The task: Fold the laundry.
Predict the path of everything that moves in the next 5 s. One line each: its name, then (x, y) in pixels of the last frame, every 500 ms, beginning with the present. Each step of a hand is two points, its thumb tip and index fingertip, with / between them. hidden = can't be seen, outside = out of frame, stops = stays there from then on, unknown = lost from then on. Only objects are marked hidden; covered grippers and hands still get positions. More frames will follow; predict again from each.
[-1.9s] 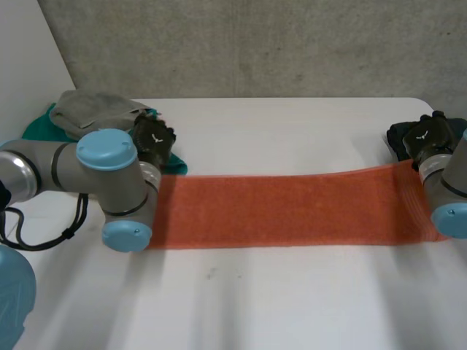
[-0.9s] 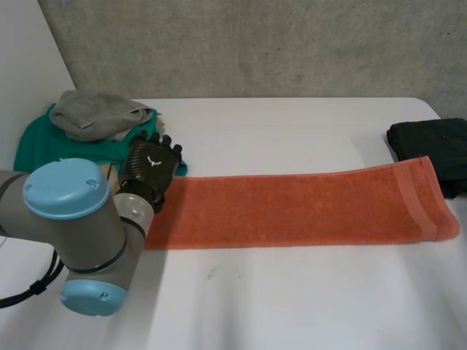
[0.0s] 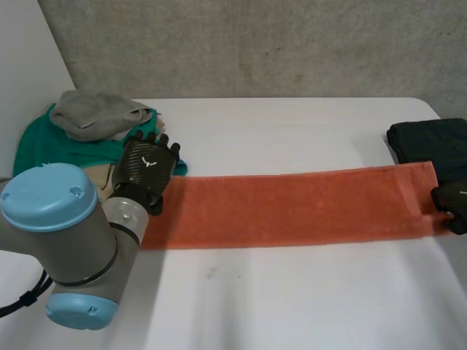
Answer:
orange towel: (295, 208) (340, 219) (274, 214) (278, 217) (271, 218) (256, 220) (254, 224) (248, 226) (248, 227) (247, 227) (243, 227)
left robot hand: (155, 212)/(176, 146) (151, 209)/(171, 140) (144, 203)/(163, 130) (191, 222)/(210, 164) (187, 223)/(203, 165) (171, 195)/(186, 125) (224, 204)/(239, 140) (219, 245)/(228, 187) (210, 231)/(221, 173) (208, 253)/(223, 189) (215, 206)/(244, 135)
right robot hand: (448, 225)/(436, 201) outside (215, 195)/(191, 211) (309, 225)/(290, 214) (314, 234)/(296, 208) (266, 205)/(251, 169) (303, 200)/(292, 145) (286, 231)/(267, 175) (291, 224)/(265, 166) (291, 238)/(264, 181) (269, 285)/(228, 222)

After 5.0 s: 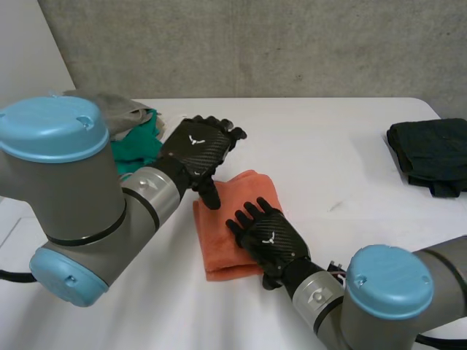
orange towel: (243, 227) (241, 226) (238, 219) (247, 197) (397, 58) (451, 117) (455, 139) stops
grey towel: (100, 115) (100, 115) (100, 115) (100, 115) (100, 115) (100, 115) (100, 115) (100, 115) (100, 116) (103, 113) (112, 92)
left robot hand: (215, 206)/(244, 135) (219, 212)/(247, 141) (219, 214)/(247, 144) (218, 211)/(247, 140) (259, 173)/(294, 86) (282, 189)/(323, 102) (285, 200)/(328, 115) (285, 206)/(328, 123) (251, 180)/(290, 96) (97, 117)/(110, 62) (94, 78)/(103, 43)
right robot hand: (269, 285)/(228, 222) (267, 271)/(229, 212) (262, 256)/(232, 211) (269, 221)/(249, 188) (421, 80)/(410, 53) outside outside outside outside (394, 159)/(363, 90) (376, 207)/(345, 144)

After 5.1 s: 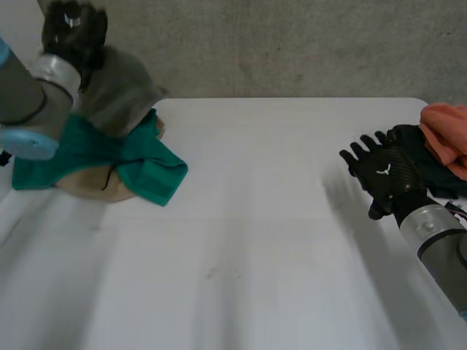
grey towel: (113, 89) (231, 207) (259, 235) (260, 230) (268, 226) (278, 223) (288, 219) (295, 189) (278, 213) (276, 214) (267, 191)
left robot hand: (93, 71)/(102, 40) (215, 178)/(233, 131) (253, 242)/(276, 179) (264, 279)/(289, 235) (267, 287)/(293, 250) (268, 286)/(295, 250) (269, 285)/(298, 249) (185, 184)/(207, 137) (167, 185)/(194, 116) (211, 209)/(228, 161) (180, 146)/(188, 118)
right robot hand: (374, 215)/(342, 152) (388, 202)/(369, 134) (348, 212)/(319, 154) (308, 199)/(290, 175) (318, 194)/(305, 179) (344, 194)/(331, 179) (369, 194)/(356, 179) (417, 161)/(394, 136) (391, 182)/(362, 124) (367, 255)/(337, 194) (410, 180)/(395, 153)

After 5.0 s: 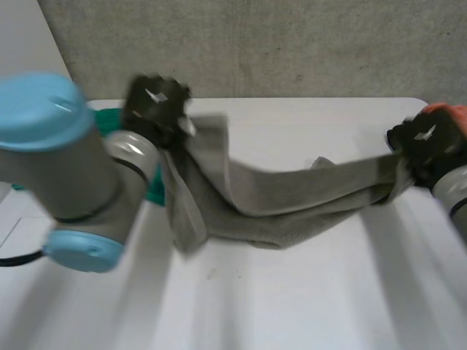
grey towel: (266, 190) (283, 213) (288, 50) (274, 145) (269, 184) (276, 181) (286, 173) (264, 153) (279, 207) (280, 112) (271, 92)
left robot hand: (179, 143)/(186, 117) (150, 184)/(159, 160) (137, 47)/(140, 26) (159, 185)/(180, 149) (184, 239)/(206, 210) (179, 203)/(197, 168) (162, 143)/(176, 117) (130, 129)/(140, 101) (118, 206)/(133, 180) (112, 129)/(121, 103) (114, 127)/(123, 96)
right robot hand: (412, 176)/(398, 152) (427, 186)/(407, 168) (433, 50)/(420, 22) (402, 175)/(379, 146) (391, 226)/(363, 197) (404, 234)/(393, 187) (389, 238)/(393, 195) (413, 187)/(406, 167) (442, 193)/(427, 177) (442, 111)/(429, 90) (422, 114)/(407, 89)

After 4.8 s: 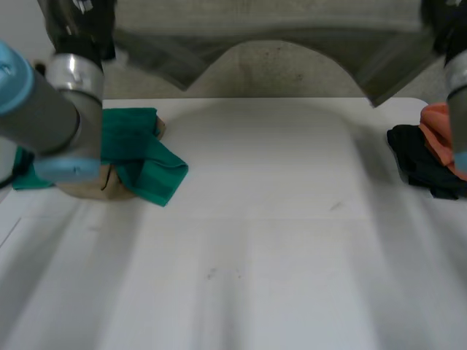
grey towel: (277, 31) (261, 184) (283, 227) (287, 218) (296, 212) (325, 218) (332, 225) (286, 224) (290, 224) (279, 226) (261, 230)
left robot hand: (109, 57)/(112, 31) (121, 232)/(139, 193) (120, 242)/(142, 206) (145, 205)/(164, 157) (164, 178)/(181, 121) (157, 193)/(178, 129) (148, 201)/(171, 130) (168, 196)/(193, 123) (201, 222)/(224, 156) (199, 227)/(219, 159) (192, 227)/(209, 155)
right robot hand: (438, 47)/(426, 22) (398, 213)/(379, 190) (434, 228)/(414, 209) (431, 214)/(409, 180) (428, 203)/(405, 157) outside (423, 179)/(401, 149) (235, 191)/(216, 222) (322, 209)/(303, 202) (329, 226)/(301, 184) (276, 240)/(243, 180)

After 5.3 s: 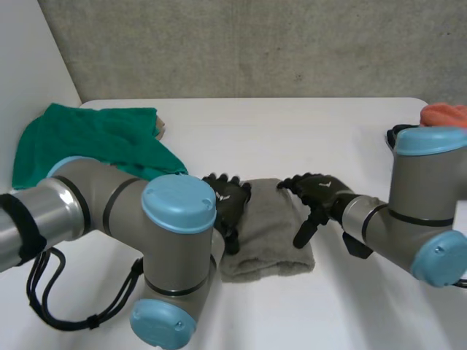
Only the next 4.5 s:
orange towel: (454, 139) (454, 139) (454, 139) (454, 139) (454, 139) (454, 139) hidden (449, 145) stops
grey towel: (263, 230) (262, 232) (257, 231) (255, 229) (254, 220) (270, 182) (359, 84) (453, 118) stops
left robot hand: (232, 251)/(247, 187) (224, 234)/(247, 163) (228, 212)/(258, 141) (228, 215)/(257, 143) (226, 215)/(254, 144) (228, 202)/(258, 127) (263, 162)/(303, 70) (305, 171)/(369, 70) (311, 159)/(377, 47) (198, 154)/(235, 77)
right robot hand: (298, 244)/(278, 186) (307, 241)/(277, 181) (288, 273)/(252, 214) (288, 271)/(252, 214) (283, 248)/(253, 201) (294, 194)/(274, 162) (359, 79)/(344, 44) outside outside (377, 198)/(350, 133)

